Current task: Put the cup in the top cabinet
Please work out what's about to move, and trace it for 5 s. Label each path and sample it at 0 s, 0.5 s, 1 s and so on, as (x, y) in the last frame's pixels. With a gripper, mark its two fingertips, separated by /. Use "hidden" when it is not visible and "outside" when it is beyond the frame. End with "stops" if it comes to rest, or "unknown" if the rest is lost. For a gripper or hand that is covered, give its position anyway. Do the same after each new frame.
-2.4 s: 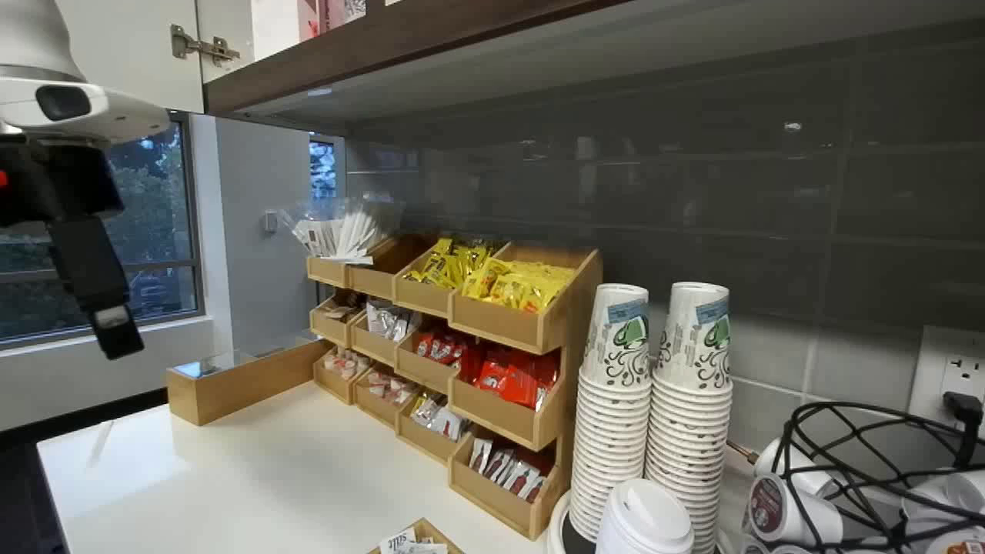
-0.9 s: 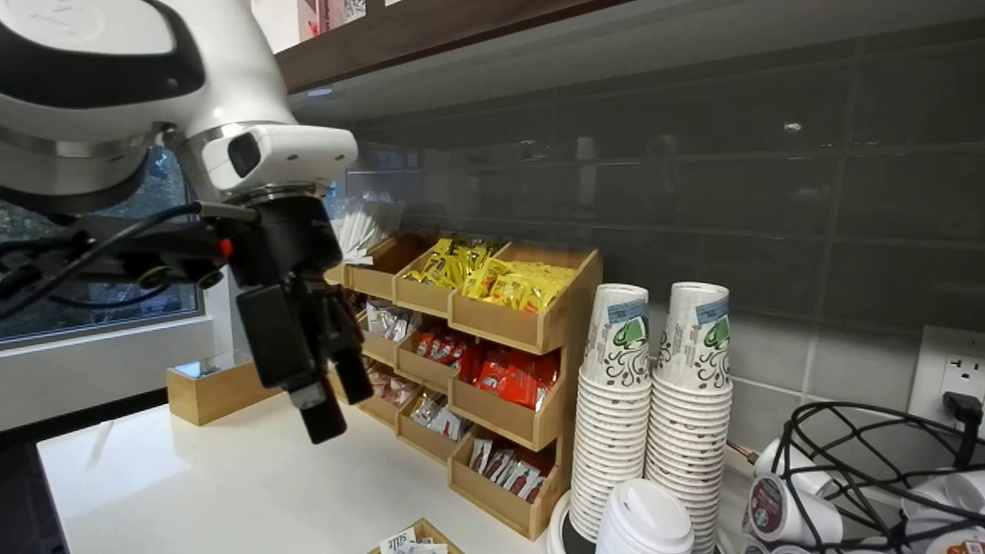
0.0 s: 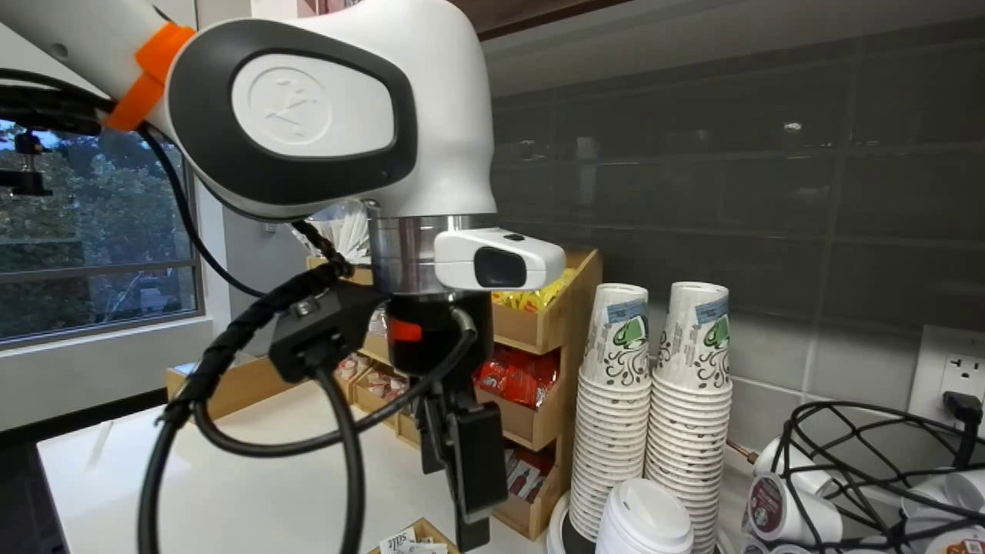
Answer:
gripper: (473, 544)/(436, 475) outside/(444, 493) outside/(437, 516) outside/(434, 552) outside/(481, 549) outside outside outside outside outside outside

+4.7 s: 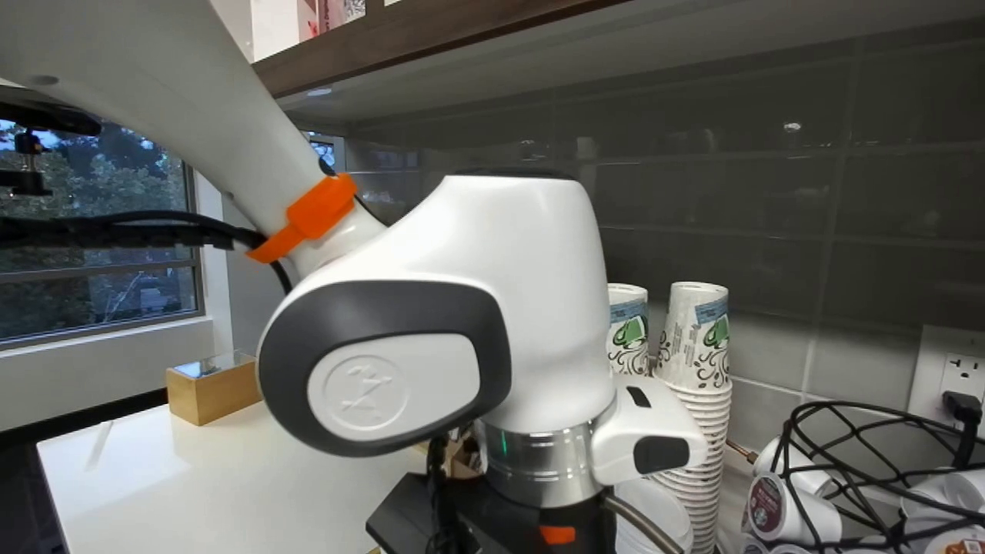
patterned white paper cup: hidden hidden (506, 512) (478, 456) (441, 358) (436, 241) (432, 137) (416, 112) (401, 83) (390, 33) (394, 15)
gripper: outside outside (492, 502)/(489, 500) (450, 415)/(446, 414) (420, 301)/(416, 300) (409, 184)/(404, 183) (409, 81)/(404, 81) (412, 84)/(407, 84) (355, 14)/(349, 14) outside outside

